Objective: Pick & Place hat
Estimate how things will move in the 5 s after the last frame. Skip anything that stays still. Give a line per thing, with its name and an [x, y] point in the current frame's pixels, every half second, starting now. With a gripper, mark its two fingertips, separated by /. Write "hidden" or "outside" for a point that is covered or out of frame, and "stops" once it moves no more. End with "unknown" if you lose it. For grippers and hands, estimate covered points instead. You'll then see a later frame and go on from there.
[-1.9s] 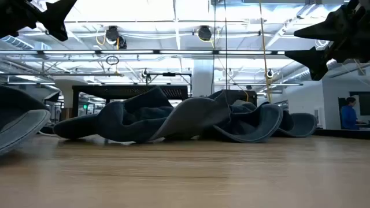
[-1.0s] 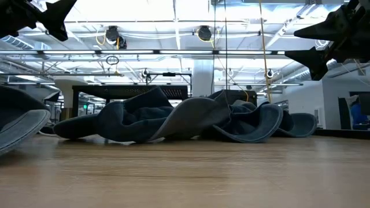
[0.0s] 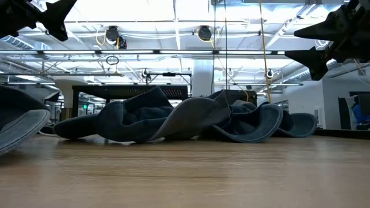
robot's right gripper: [290, 53]/[283, 69] [290, 43]/[284, 58] [284, 36]/[287, 50] [285, 22]/[300, 33] [287, 31]/[307, 36] [279, 40]/[297, 44] [276, 55]/[292, 56] [284, 63]/[300, 63] [297, 89]/[315, 85] [304, 115]/[321, 111] [297, 125]/[312, 123]

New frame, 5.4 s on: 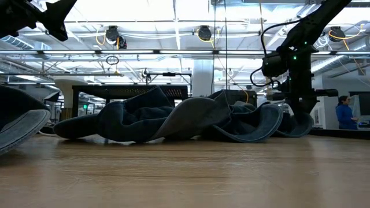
dark blue denim baseball cap: [275, 120] [284, 118] [282, 105] [259, 75] [237, 46] [219, 22] hidden hidden hidden hidden hidden
robot's right gripper: [304, 124]/[306, 124] [314, 111]/[314, 111] [307, 90]/[307, 90] [279, 69]/[279, 69] [252, 46]/[252, 46] [227, 22]/[227, 23] outside outside outside outside outside

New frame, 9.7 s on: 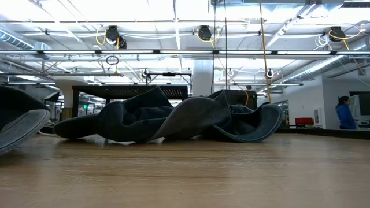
dark blue denim baseball cap: hidden hidden hidden hidden [165, 1] [161, 12] [153, 30] [145, 47] [148, 57] [150, 67] [153, 71]
robot's right gripper: outside outside outside outside outside outside outside [142, 15]/[142, 16] [146, 27]/[148, 32] [151, 34]/[156, 49] [162, 51]/[170, 63]

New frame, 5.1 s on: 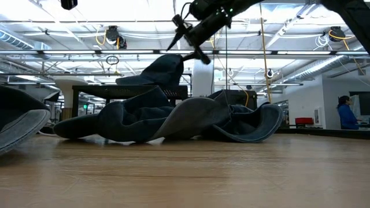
robot's left gripper: outside outside [139, 21]/[145, 11] [160, 23]/[167, 17] [183, 30]/[186, 27] [177, 44]/[187, 38] [179, 42]/[188, 37] [183, 38]/[191, 33] [171, 36]/[185, 34] [180, 52]/[193, 53] [174, 56]/[186, 58]
robot's right gripper: [168, 50]/[176, 62] [202, 38]/[212, 46] [220, 5]/[228, 15] outside/[238, 1] outside/[241, 1] outside/[241, 1] outside/[241, 1] outside/[241, 1] outside outside outside

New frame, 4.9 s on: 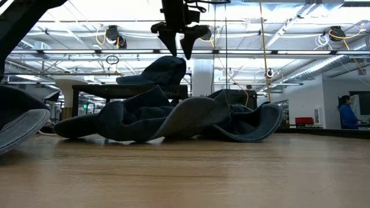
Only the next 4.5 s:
dark blue denim baseball cap: [154, 72] [153, 72] [144, 71] [142, 71] [142, 71] [134, 69] [119, 71] stops
robot's left gripper: [176, 56]/[188, 58] [170, 62]/[172, 62] [157, 61]/[157, 61] [156, 61]/[156, 61] [155, 61]/[155, 61] [141, 57]/[142, 57] [134, 61]/[135, 61] [128, 54]/[135, 56] [110, 51]/[124, 52] [93, 71]/[106, 75]

